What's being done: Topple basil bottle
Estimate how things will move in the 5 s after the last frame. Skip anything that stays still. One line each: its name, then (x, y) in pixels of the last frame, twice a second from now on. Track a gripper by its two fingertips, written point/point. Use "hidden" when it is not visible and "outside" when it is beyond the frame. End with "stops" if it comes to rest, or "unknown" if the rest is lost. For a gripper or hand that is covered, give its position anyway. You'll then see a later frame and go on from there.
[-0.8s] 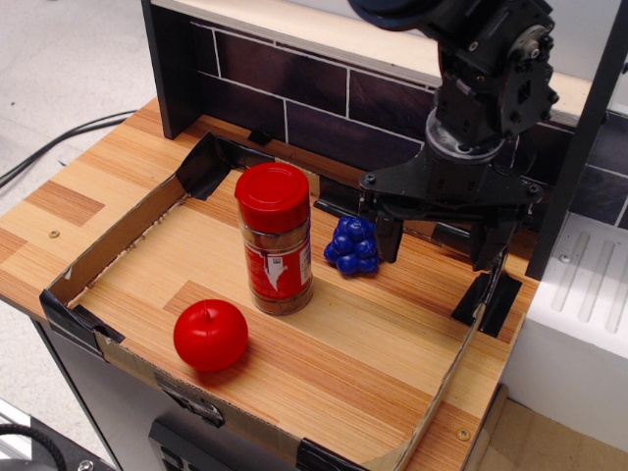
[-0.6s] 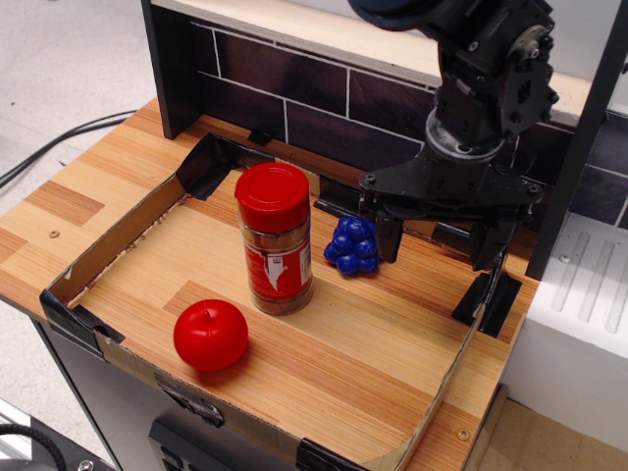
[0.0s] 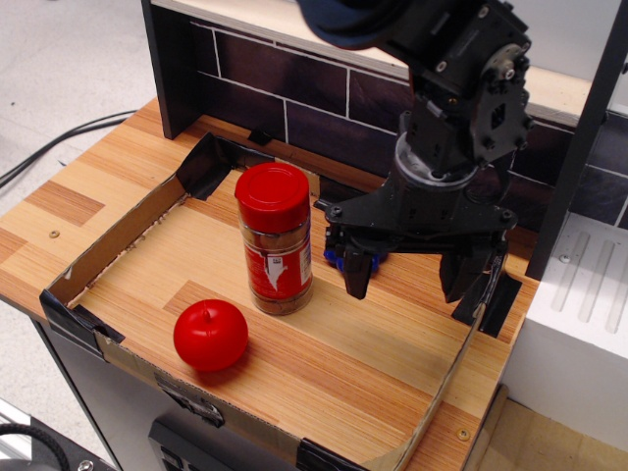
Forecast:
red-capped basil bottle: (277, 239) (277, 239) (277, 239) (277, 239) (277, 239) (277, 240) (275, 241) (331, 298) (366, 321) (377, 333) (377, 340)
black robot gripper: (357, 296)/(452, 300) (329, 299)/(422, 282) (298, 281)/(386, 250) (263, 248)/(344, 210) (245, 232)/(325, 197) (236, 225)/(314, 194) (234, 233)/(309, 200) (285, 271)/(362, 239) (302, 294)/(372, 257) (302, 310)/(371, 269) (304, 322)/(376, 281)

